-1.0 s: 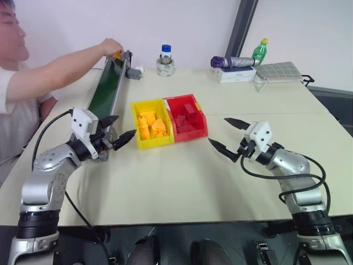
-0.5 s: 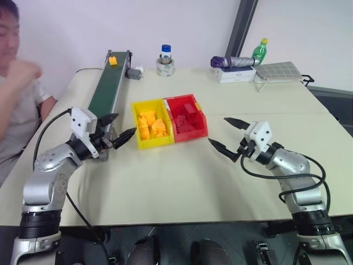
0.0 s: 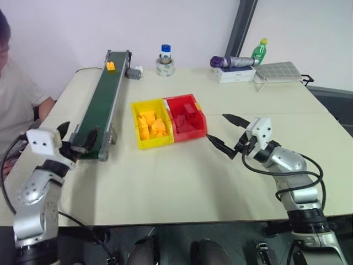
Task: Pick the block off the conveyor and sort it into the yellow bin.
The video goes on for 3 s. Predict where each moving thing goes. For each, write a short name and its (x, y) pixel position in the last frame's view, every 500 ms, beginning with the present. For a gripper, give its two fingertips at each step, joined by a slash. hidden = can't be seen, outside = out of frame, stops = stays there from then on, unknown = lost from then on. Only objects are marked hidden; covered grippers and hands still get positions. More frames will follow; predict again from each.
yellow toy block: (110, 66) (108, 73) (105, 79) (102, 87) (98, 95) (97, 101) (99, 98)
left gripper: (70, 121)/(97, 128) (55, 122)/(84, 125) (54, 113)/(85, 115) (63, 103)/(92, 105) (79, 99)/(103, 101) (85, 103)/(104, 104) (92, 98)/(103, 98)

